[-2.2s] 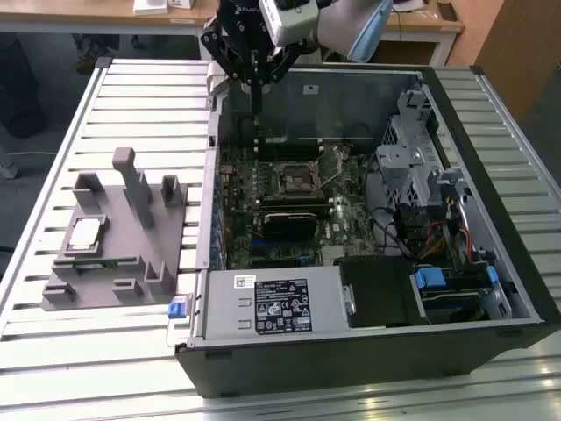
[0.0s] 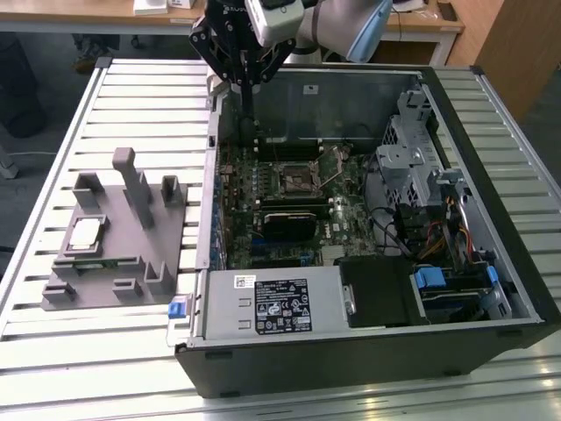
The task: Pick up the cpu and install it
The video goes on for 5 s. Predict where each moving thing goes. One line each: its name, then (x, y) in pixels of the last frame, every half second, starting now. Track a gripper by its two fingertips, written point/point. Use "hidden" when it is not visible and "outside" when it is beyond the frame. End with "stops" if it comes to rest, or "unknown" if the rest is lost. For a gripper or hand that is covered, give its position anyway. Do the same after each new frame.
black robot gripper: (245, 114)/(251, 114) (244, 114)/(249, 114) (242, 114)/(247, 114) (240, 114)/(245, 114) (238, 114)/(244, 114) (236, 114)/(242, 114) (234, 115)/(240, 115) (232, 115)/(238, 115) (230, 115)/(235, 115) (227, 115)/(233, 115) (224, 116)/(230, 116)

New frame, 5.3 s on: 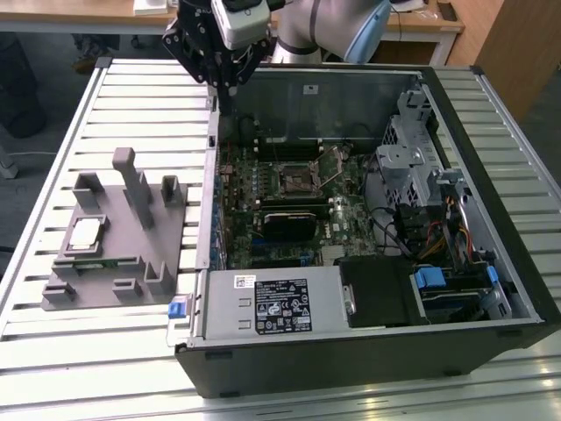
black robot gripper: (223, 116)/(229, 116) (220, 116)/(226, 116) (218, 116)/(223, 116) (215, 116)/(220, 116) (211, 117)/(217, 117) (207, 117)/(213, 117) (204, 118)/(210, 117) (201, 118)/(207, 117) (198, 118)/(204, 117) (195, 118)/(201, 118) (192, 118)/(198, 118)

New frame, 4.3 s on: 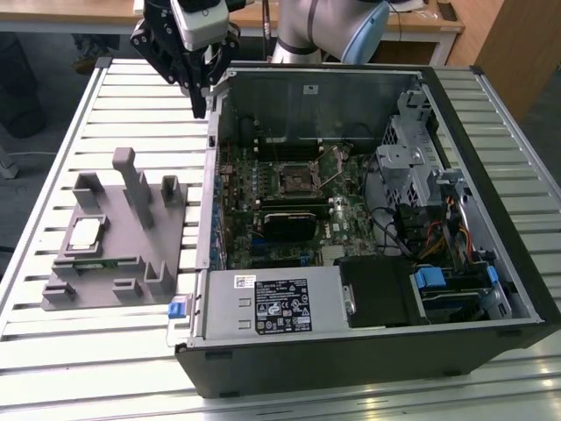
black robot gripper: (196, 118)/(202, 118) (193, 118)/(199, 118) (190, 118)/(196, 118) (186, 118)/(193, 118) (183, 118)/(190, 118) (180, 118)/(186, 118) (177, 119)/(183, 118) (174, 119)/(180, 119) (170, 119)/(176, 119) (166, 119)/(172, 119) (162, 120)/(168, 120)

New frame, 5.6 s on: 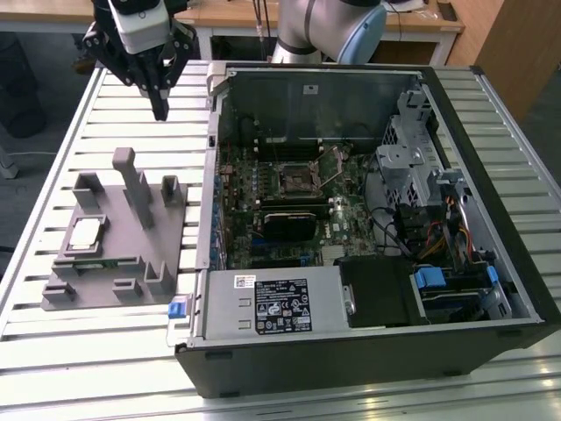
black robot gripper: (158, 120)/(164, 120) (155, 120)/(161, 120) (153, 120)/(159, 120) (150, 120)/(157, 120) (147, 121)/(153, 120) (145, 121)/(151, 121) (143, 121)/(149, 121) (140, 121)/(146, 121) (135, 121)/(141, 121) (130, 121)/(136, 121) (125, 122)/(131, 121)

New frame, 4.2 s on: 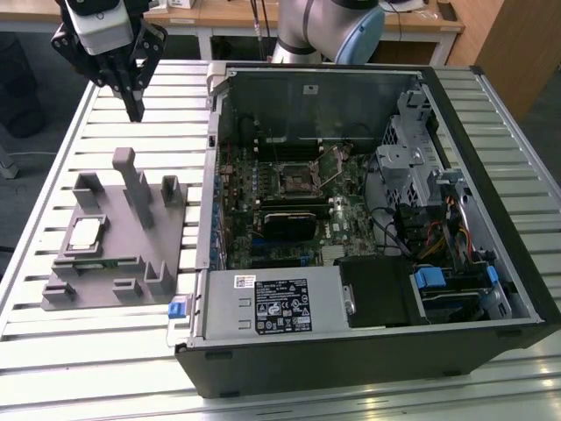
black robot gripper: (133, 121)/(139, 121) (128, 122)/(134, 121) (123, 122)/(129, 121) (116, 122)/(122, 122) (109, 122)/(115, 122) (101, 122)/(107, 122) (94, 122)/(100, 122) (89, 123)/(96, 122) (85, 123)/(91, 123) (81, 123)/(87, 123) (76, 123)/(82, 123)

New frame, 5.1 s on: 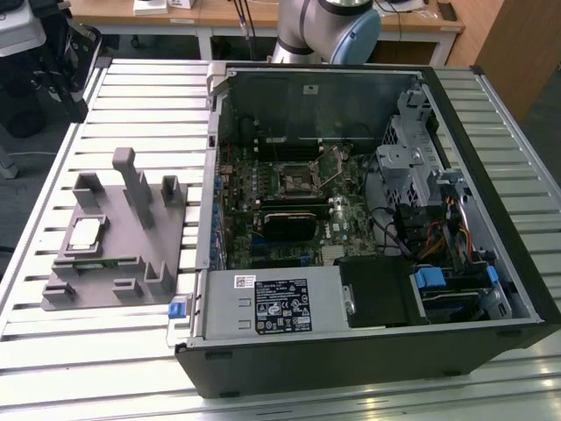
black robot gripper: (75, 123)/(82, 123) (70, 123)/(77, 123) (64, 123)/(70, 123) (56, 123)/(62, 123) (44, 123)/(50, 123) (33, 124)/(39, 124) (25, 124)/(31, 124) (18, 125)/(25, 125) (14, 126)/(20, 126) stops

